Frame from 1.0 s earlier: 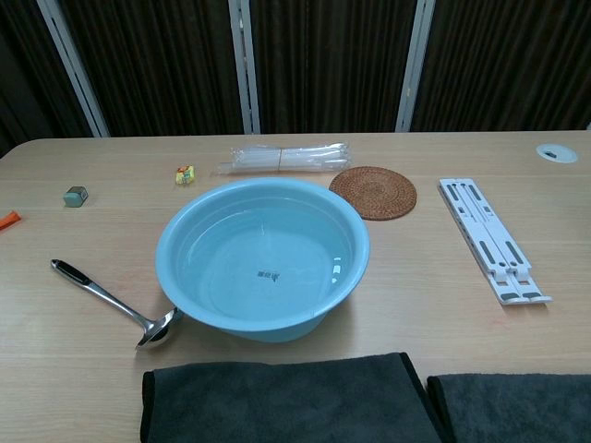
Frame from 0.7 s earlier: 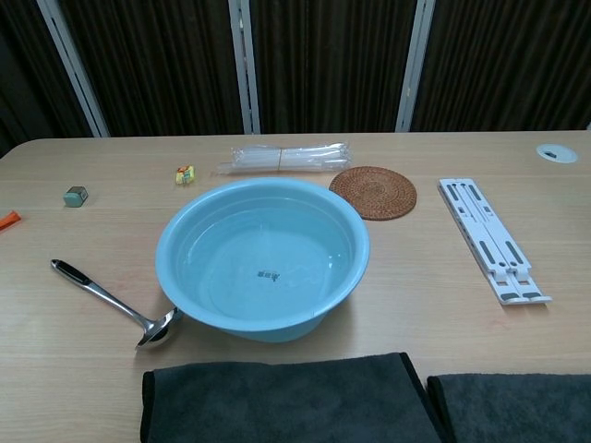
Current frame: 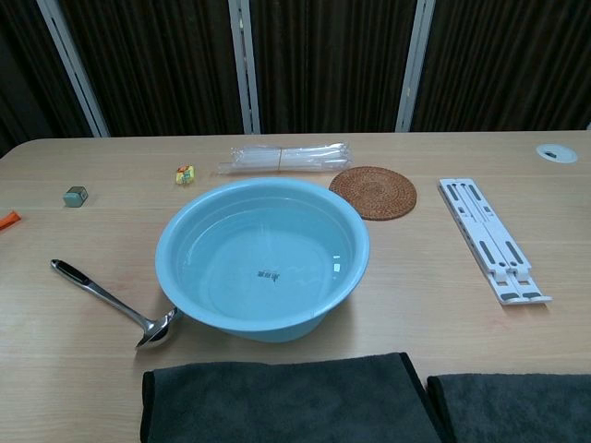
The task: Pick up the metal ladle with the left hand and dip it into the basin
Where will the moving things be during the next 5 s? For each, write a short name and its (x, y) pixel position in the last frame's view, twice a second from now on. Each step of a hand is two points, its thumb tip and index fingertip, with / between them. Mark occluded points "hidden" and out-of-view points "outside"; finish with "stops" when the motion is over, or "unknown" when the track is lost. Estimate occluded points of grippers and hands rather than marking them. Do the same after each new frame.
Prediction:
metal ladle with black handle: (122, 306) (122, 306) (122, 306) (122, 306) (122, 306) (122, 306) (122, 306) (121, 307) (121, 310) (112, 319) (99, 342)
left robot hand: outside (30, 262)/(48, 234) (102, 301)/(119, 276) (98, 304)/(111, 284) (73, 294)/(82, 281) (85, 291)/(91, 281) (91, 292)/(97, 286) (93, 293)/(98, 288) (90, 294)/(93, 289) (68, 298)/(71, 291) (38, 309)/(42, 301)

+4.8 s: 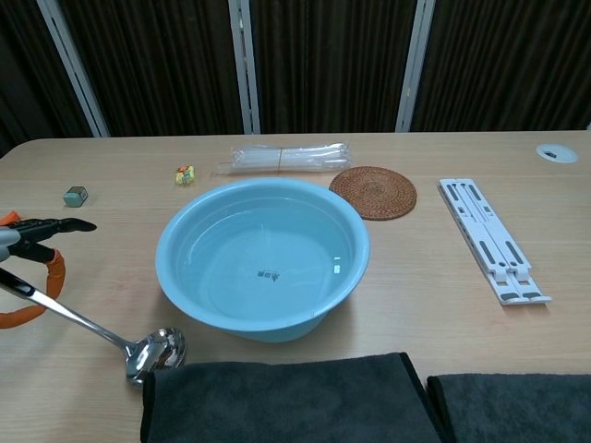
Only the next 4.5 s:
metal ladle with black handle: (102, 333) (93, 354) (91, 357) (118, 288) (139, 235) (174, 215) (230, 221) (259, 229) (273, 246) (263, 241)
left robot hand: (46, 306)/(50, 298) (26, 314)/(31, 306) (15, 305)/(20, 297) (45, 244)/(50, 235) (86, 208)/(89, 200) (124, 192)/(127, 185) (182, 196)/(184, 189) (212, 202)/(214, 196) (223, 216)/(226, 209) (211, 209)/(214, 203)

